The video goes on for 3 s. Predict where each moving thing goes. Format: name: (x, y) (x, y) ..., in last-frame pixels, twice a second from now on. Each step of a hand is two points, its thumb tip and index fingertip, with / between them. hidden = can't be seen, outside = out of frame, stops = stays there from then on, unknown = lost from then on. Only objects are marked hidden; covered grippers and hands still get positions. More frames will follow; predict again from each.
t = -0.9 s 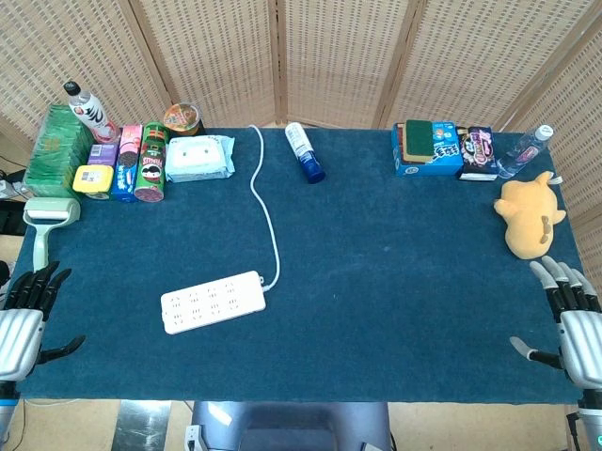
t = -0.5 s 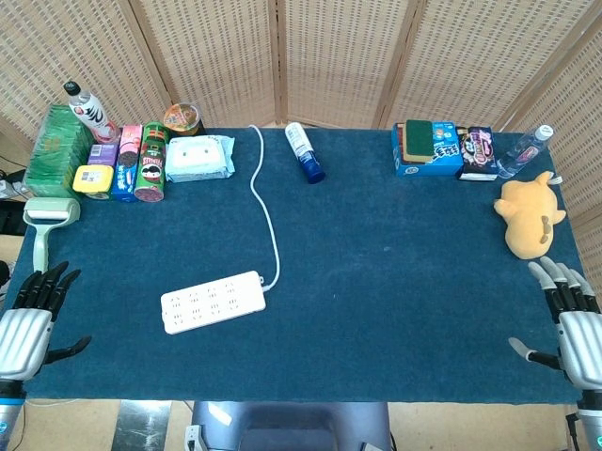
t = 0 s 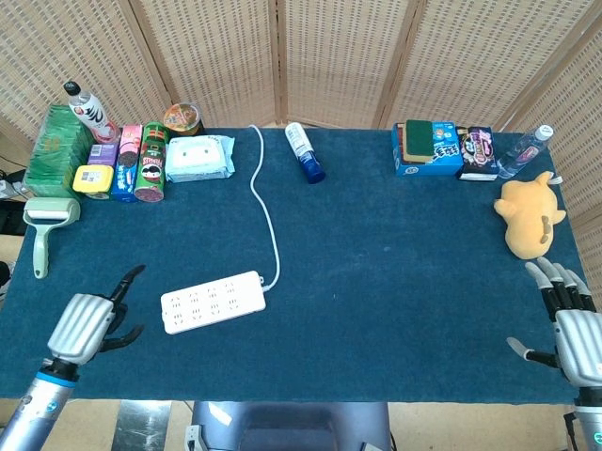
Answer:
left hand: (142, 327)/(144, 267) (202, 319)/(216, 275) (226, 313)/(238, 282) (235, 312)/(245, 289) (238, 312)/(247, 291) (238, 310)/(247, 289) (205, 309)/(211, 266)
right hand: (508, 339)/(527, 264) (514, 336)/(534, 261) (517, 335)/(541, 260) stops

